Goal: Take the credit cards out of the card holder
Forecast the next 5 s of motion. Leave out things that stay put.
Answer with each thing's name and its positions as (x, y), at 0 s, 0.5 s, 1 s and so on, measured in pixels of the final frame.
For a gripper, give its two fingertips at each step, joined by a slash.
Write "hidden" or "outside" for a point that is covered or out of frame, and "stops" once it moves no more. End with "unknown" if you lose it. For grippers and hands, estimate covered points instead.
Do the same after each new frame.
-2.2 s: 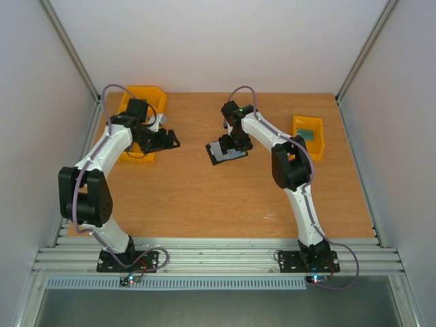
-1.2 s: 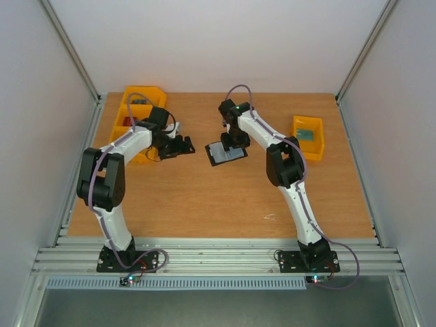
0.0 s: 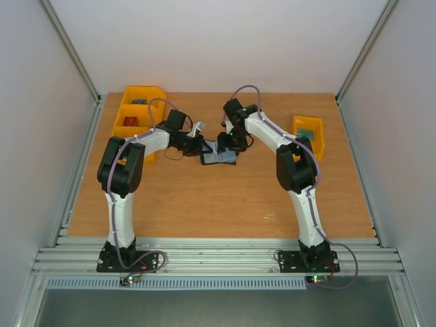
black card holder: (218, 153) (203, 116) (206, 115) (209, 114) (212, 113) (211, 109) (211, 107) (211, 106) (211, 106) (209, 107) (209, 112)
blue credit card: hidden hidden hidden hidden (226, 109) (226, 108) (225, 108) (224, 108) hidden (208, 111) (209, 115)
robot's left gripper: (211, 151)/(211, 151) (202, 115)/(202, 116) (195, 108)/(195, 110) (198, 109)/(198, 110) (200, 107)/(200, 109) (200, 102)/(200, 103) (200, 101)/(201, 102) (200, 101)/(201, 102) (201, 102)/(201, 103) (204, 106)/(204, 107) (204, 109)/(204, 110)
robot's right gripper: (220, 154)/(231, 150) (236, 123)/(250, 111) (232, 118)/(242, 98) (230, 121)/(238, 99) (220, 127)/(225, 102) (215, 128)/(222, 102) (209, 129)/(217, 103) (209, 132)/(216, 105) (208, 128)/(215, 104) (205, 116)/(212, 101) (207, 119)/(212, 106)

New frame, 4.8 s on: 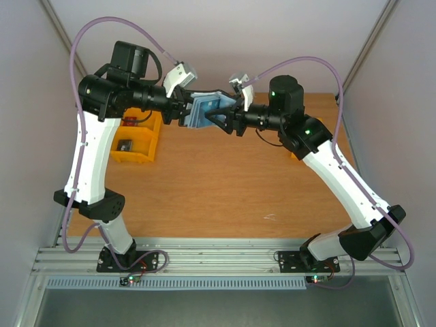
black card holder: (208, 109) (210, 118) (213, 122) (213, 120) (221, 109) (225, 105) (223, 111) (220, 117) (214, 110) stops
blue credit card: (208, 112) (210, 121) (213, 127) (203, 123) (209, 110) (212, 104) (209, 112) (207, 119) (207, 113) stops
robot's left gripper: (203, 107)/(204, 108) (205, 115)/(205, 116) (205, 117)/(205, 118) (200, 114)/(201, 114) (199, 107)/(200, 113) (191, 104)/(196, 124) (196, 105)/(199, 127) (206, 126)/(206, 127) (203, 120)/(204, 121) stops
robot's right gripper: (207, 116)/(212, 104) (210, 127)/(212, 114) (215, 132)/(216, 119) (221, 133)/(221, 123) (225, 119)/(225, 118) (235, 113)/(236, 112) (232, 123)/(232, 122) (232, 124)/(232, 122) (251, 109)/(257, 101) (218, 124)/(219, 120) (216, 123)/(216, 121)

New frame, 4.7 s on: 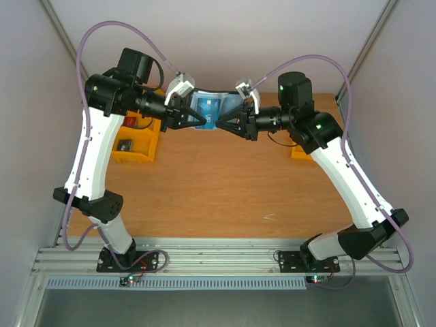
black card holder: (215, 110) (215, 110) (215, 110) (217, 112) (216, 112) (215, 111) (215, 111) (217, 113) (214, 113) (214, 138) (214, 166)
blue credit card: (207, 113) (206, 114) (208, 114) (212, 117) (212, 117) (212, 117) (210, 117) (216, 119) (231, 115) (257, 112) (255, 118)
blue credit card: hidden hidden hidden hidden hidden hidden hidden hidden (209, 116) (210, 138) (212, 165)
robot's left gripper: (205, 121)/(205, 122) (204, 122)/(204, 123) (204, 121)/(204, 126) (201, 122)/(201, 123) (201, 122)/(201, 123) (201, 123)/(201, 124) (200, 122)/(200, 123) (200, 122)/(200, 123) (200, 120)/(200, 121) (201, 146)/(202, 146) (205, 170)/(206, 170)
robot's right gripper: (217, 123)/(218, 120) (212, 123)/(213, 122) (216, 123)/(216, 123) (220, 126)/(220, 126) (223, 124)/(224, 120) (223, 119)/(224, 115) (217, 118)/(217, 118) (222, 120)/(222, 120) (236, 118)/(236, 118) (263, 115)/(263, 115) (260, 120)/(260, 120)

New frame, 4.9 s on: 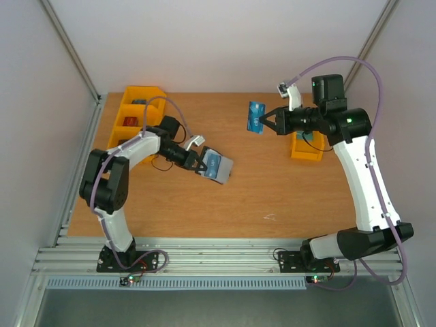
blue credit card: (256, 117) (250, 121) (250, 120) (243, 113) (239, 111) (240, 110) (238, 104) (238, 102) (207, 71) hidden hidden
blue credit card: (213, 165) (204, 170) stops
robot's left gripper: (205, 168)/(206, 168) (194, 169)/(201, 168) (191, 122)/(199, 130) (203, 84)/(204, 115) (226, 82)/(216, 103) (241, 91)/(240, 96) (237, 98)/(238, 100) (236, 98)/(236, 98) (202, 70)/(202, 71) (169, 91)/(169, 92) (149, 89)/(149, 90)
robot's right gripper: (261, 119)/(261, 119) (255, 123)/(255, 123) (255, 121)/(255, 121) (248, 115)/(248, 115) (244, 111)/(244, 111) (246, 112)/(246, 112) (245, 104)/(245, 104) (245, 106)/(252, 101) (268, 108)/(295, 100) (275, 109)/(303, 101) (272, 109)/(300, 102)

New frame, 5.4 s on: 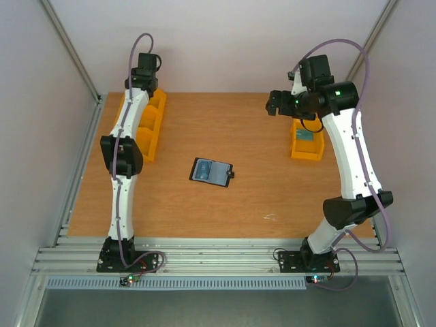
black card holder: (211, 172) (211, 172) (211, 172) (211, 172) (211, 172) (211, 172) (211, 172) (211, 172) (210, 171) (207, 167) (207, 163)
robot's left gripper: (138, 80)/(138, 80) (140, 95)/(141, 95) (138, 98)/(138, 98) (134, 94)/(142, 96) (135, 89)/(151, 93) (125, 63)/(151, 68) (153, 130)/(176, 136) (166, 164)/(185, 161) (174, 172)/(190, 168) (186, 169)/(197, 167) (188, 171)/(194, 169)
robot's right gripper: (268, 112)/(295, 106) (264, 117)/(290, 111) (264, 119)/(290, 113) (264, 119)/(290, 113) (263, 119)/(288, 113) (248, 128)/(268, 122) (222, 154)/(238, 149) (205, 165)/(212, 165) (204, 172)/(210, 172) (197, 168)/(202, 169) (198, 162)/(202, 163)

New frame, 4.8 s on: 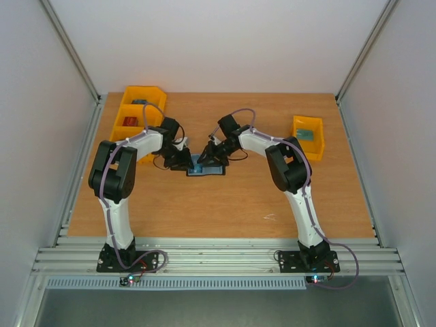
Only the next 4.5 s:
black card holder: (206, 165) (207, 163) (206, 163) (206, 163) (203, 165) (193, 168) stops
blue credit card: (197, 164) (198, 163) (197, 163) (197, 162) (199, 159) (206, 142) (211, 127) (223, 107) (223, 88) (223, 77)
robot's left gripper: (187, 169)/(194, 168) (189, 171)/(195, 169) (189, 170)/(196, 169) (189, 170)/(195, 169) (187, 168)/(197, 166) (183, 147)/(198, 151) (182, 131)/(194, 137) (175, 90)/(187, 113) (215, 85)/(218, 113) (223, 86)/(223, 102)
robot's right gripper: (198, 164)/(202, 165) (200, 163)/(204, 165) (196, 161)/(198, 162) (196, 162)/(198, 162) (199, 165)/(199, 165) (211, 146)/(211, 146) (216, 133)/(216, 133) (230, 112)/(230, 112) (230, 93)/(230, 93) (227, 83)/(227, 83)

